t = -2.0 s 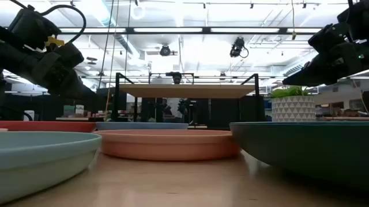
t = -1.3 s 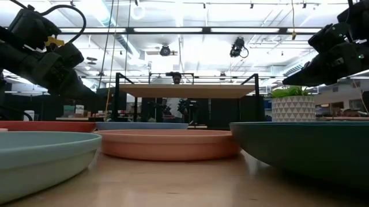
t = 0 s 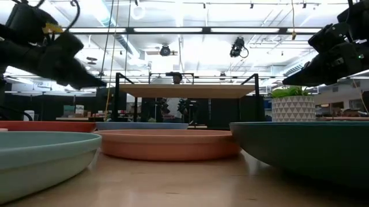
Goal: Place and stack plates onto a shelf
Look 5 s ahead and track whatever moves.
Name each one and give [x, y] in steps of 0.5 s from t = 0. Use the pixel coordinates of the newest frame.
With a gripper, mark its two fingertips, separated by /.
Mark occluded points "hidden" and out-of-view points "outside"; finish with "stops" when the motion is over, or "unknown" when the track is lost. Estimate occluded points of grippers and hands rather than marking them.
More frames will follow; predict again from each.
beige plate: hidden hidden hidden hidden hidden hidden hidden [253, 108] [206, 37] [219, 68] [216, 84]
robot's left gripper: [107, 83]/[107, 83] [110, 23]/[109, 21] [109, 11]/[108, 9] [110, 2]/outside outside outside outside outside outside outside outside
robot's right gripper: [282, 82]/[282, 82] [275, 41]/[275, 42] [276, 28]/[276, 29] [292, 64]/[292, 64] [301, 88]/[297, 92] [294, 127]/[285, 127] [284, 137]/[281, 136] [265, 79]/[265, 80] [220, 22]/[220, 23] [224, 65]/[224, 65] [226, 72]/[225, 72]

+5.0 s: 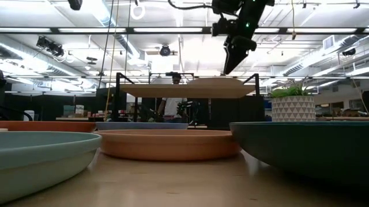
blue plate: [142, 130] [142, 130] [142, 130] [142, 130] [143, 121] [147, 99] [174, 36] [160, 64] [157, 74] [158, 78] [158, 80]
robot's left gripper: outside [107, 13]/outside [90, 77]/[77, 70] [103, 119]/[90, 123] [109, 137]/[99, 141] [115, 106]/[115, 106] [155, 30]/[155, 30] [149, 62]/[149, 62] [149, 76]/[149, 76] [152, 74]/[151, 75] [136, 53]/[134, 44]
robot's right gripper: [226, 72]/[225, 72] [233, 36]/[233, 38] [230, 16]/[231, 18] [220, 0]/[224, 5] outside/[224, 1] outside/[229, 3] outside outside outside outside outside

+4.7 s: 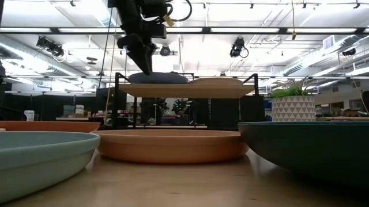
red plate: [47, 130] [47, 130] [47, 130] [47, 130] [47, 129] [73, 98] [131, 51] [158, 51] [159, 71] [159, 76] [159, 76]
robot's left gripper: [151, 74]/[148, 74] [113, 41]/[109, 31] [72, 68]/[61, 62] [62, 117]/[59, 119] [55, 134]/[53, 136] [59, 99]/[59, 99] outside [163, 50]/[163, 50] [159, 65]/[159, 64] [120, 20]/[114, 9] outside

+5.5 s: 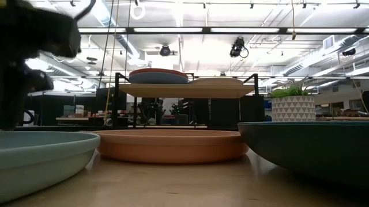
light green plate: [37, 162] [27, 115] [120, 23] [176, 28] [217, 59] [215, 68] [214, 69] [216, 74] [219, 79] stops
robot's left gripper: [6, 130]/outside outside [118, 29]/[118, 29] [179, 43]/[179, 43] [200, 59]/[200, 59] [200, 65]/[200, 65] [198, 67]/[198, 67] [196, 68]/[199, 67] [189, 46]/[191, 44] [171, 24]/[172, 19] outside

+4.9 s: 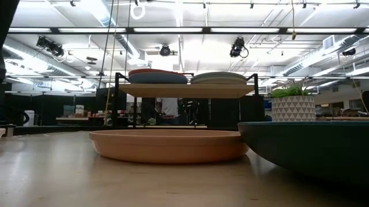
pale peach plate: [2, 133] [2, 133] [2, 133] [2, 133] [2, 133] [2, 134] [1, 131] [68, 27] [174, 2] [205, 6] [222, 38]
robot's left gripper: outside outside outside outside [12, 123]/outside [7, 140]/outside outside [98, 54]/[98, 54] [175, 16]/[175, 16] [196, 21]/[196, 21] [203, 55]/[203, 55]

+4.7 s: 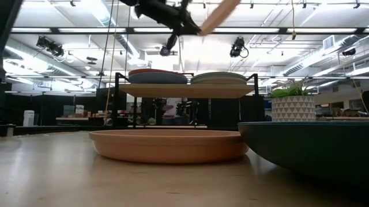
pale peach plate: [222, 13] [222, 55] [219, 66] [217, 78] stops
robot's left gripper: [202, 33]/[203, 33] [200, 65]/[200, 65] [195, 71]/[197, 69] [197, 19]/[199, 17] outside outside outside outside outside [122, 7]/[122, 6] [123, 10]/[123, 8]
robot's right gripper: outside outside outside outside outside outside [238, 7]/[237, 15] [249, 29]/[247, 40] [321, 78]/[308, 87] [328, 108]/[310, 112] [352, 130]/[329, 134]

